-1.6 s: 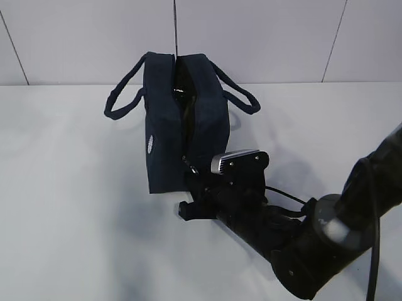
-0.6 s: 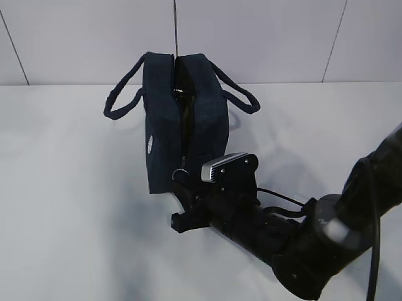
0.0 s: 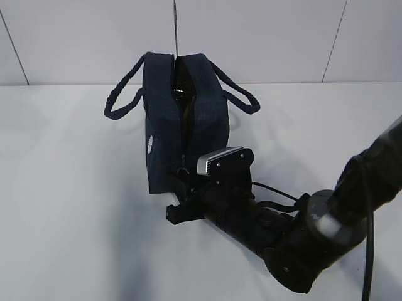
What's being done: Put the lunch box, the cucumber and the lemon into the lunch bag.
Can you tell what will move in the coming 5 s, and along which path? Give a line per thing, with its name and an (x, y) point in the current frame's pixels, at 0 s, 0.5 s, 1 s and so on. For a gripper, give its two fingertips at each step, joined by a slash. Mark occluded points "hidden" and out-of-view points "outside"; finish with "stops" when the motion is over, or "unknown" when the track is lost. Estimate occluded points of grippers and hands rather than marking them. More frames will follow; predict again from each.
robot's left gripper: outside outside outside outside outside/(3, 96) (29, 152)/(42, 152) (86, 154)/(97, 159) (93, 161)/(105, 167) (118, 168)/(130, 175) (127, 166)/(138, 172) (128, 163)/(139, 168)
robot's right gripper: (173, 178)/(183, 174) (176, 175)/(187, 171) (179, 174)/(186, 172) (182, 173)/(182, 173) (183, 179)/(183, 179) (181, 168)/(181, 168) (180, 158)/(180, 158) (180, 143)/(180, 143) (180, 125)/(180, 125) (177, 117)/(177, 117) (176, 107)/(176, 107)

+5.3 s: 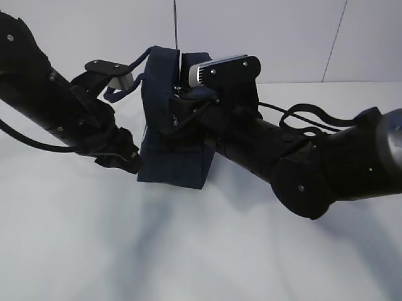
robot's left gripper: (127, 160)/(139, 165) (121, 147)/(132, 153) (113, 180)/(124, 186) (108, 160)/(119, 167) (128, 166)/(139, 174) (140, 223)/(145, 231) (90, 248)/(95, 257) (58, 185)/(67, 192) (87, 157)/(103, 165) (117, 164)/(132, 174) (129, 154)/(152, 166)
robot's right gripper: (176, 104)/(176, 104) (175, 96)/(175, 96) (171, 85)/(171, 85) (172, 87)/(172, 87) (172, 87)/(172, 87) (172, 90)/(172, 90) (174, 96)/(174, 96) (175, 95)/(175, 95) (176, 99)/(176, 99) stops

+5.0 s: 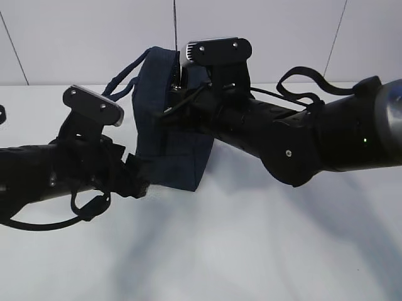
navy lunch bag: (175, 117) (175, 117) (176, 117) (178, 117) (180, 119) (181, 120) (181, 125) (178, 130) (176, 136) (176, 139) (177, 141)
robot's left gripper: (129, 154)/(152, 166) (144, 149)/(164, 159) (155, 150)/(157, 150) (155, 151)/(155, 152) (154, 151)/(154, 151) (168, 157)/(168, 157) (174, 162)/(174, 162) (161, 172)/(161, 172) (148, 182)/(148, 182) (150, 186)/(150, 186) (143, 183)/(150, 186)
robot's right gripper: (176, 99)/(176, 99) (176, 100)/(176, 100) (176, 100)/(176, 100) (180, 95)/(180, 95) (176, 80)/(176, 80) (180, 64)/(180, 64) (189, 49)/(189, 49) (186, 47)/(186, 47) (189, 48)/(189, 48) (200, 51)/(200, 51) (200, 55)/(200, 55)

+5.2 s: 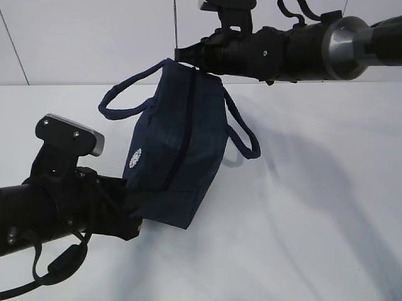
navy lunch bag: (178, 142) (177, 142) (177, 142) (177, 142) (177, 142) (177, 143) (175, 146) (172, 150) (169, 154) (167, 156) (165, 159)
robot's left gripper: (132, 187)/(150, 195) (119, 201)/(140, 211) (100, 174)/(121, 180) (78, 104)/(94, 105) (111, 83)/(127, 82) (140, 103)/(159, 99) (158, 121)/(174, 117) (154, 129)/(156, 129) (148, 140)/(149, 140) (146, 132)/(147, 132) (146, 132)/(147, 132)
robot's right gripper: (200, 56)/(200, 56) (200, 57)/(200, 57) (200, 60)/(200, 60) (200, 60)/(200, 60) (200, 62)/(200, 62) (200, 63)/(200, 63) (200, 64)/(200, 64) (200, 67)/(200, 67) (199, 59)/(199, 59) (210, 70)/(210, 70) (215, 83)/(215, 83)

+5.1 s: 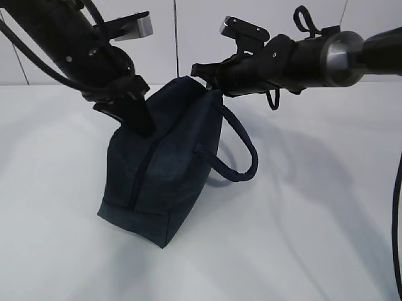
navy lunch bag: (165, 160) (163, 164) (162, 167) (161, 168) (159, 169) (157, 169) (152, 167) (149, 167) (146, 166) stops
robot's left gripper: (146, 133)/(147, 133) (144, 135)/(145, 135) (144, 135)/(144, 135) (143, 136)/(144, 136) (142, 137)/(143, 137) (141, 138)/(141, 138) (129, 139)/(130, 140) (120, 137)/(133, 143) (98, 123)/(119, 130) (64, 74)/(89, 81) outside/(14, 43)
robot's right gripper: (215, 85)/(215, 85) (212, 90)/(212, 90) (213, 104)/(213, 104) (212, 110)/(212, 110) (211, 105)/(211, 105) (209, 102)/(209, 102) (202, 83)/(206, 83) (197, 72)/(215, 69) (228, 49)/(249, 45) (238, 32)/(262, 31) (315, 44)/(345, 37)

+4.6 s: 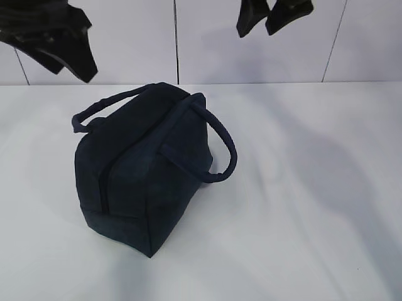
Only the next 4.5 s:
robot's left gripper: (58, 66)/(84, 73) outside outside stops
robot's right gripper: (245, 31)/(269, 29) (329, 44)/(360, 37) outside outside stops

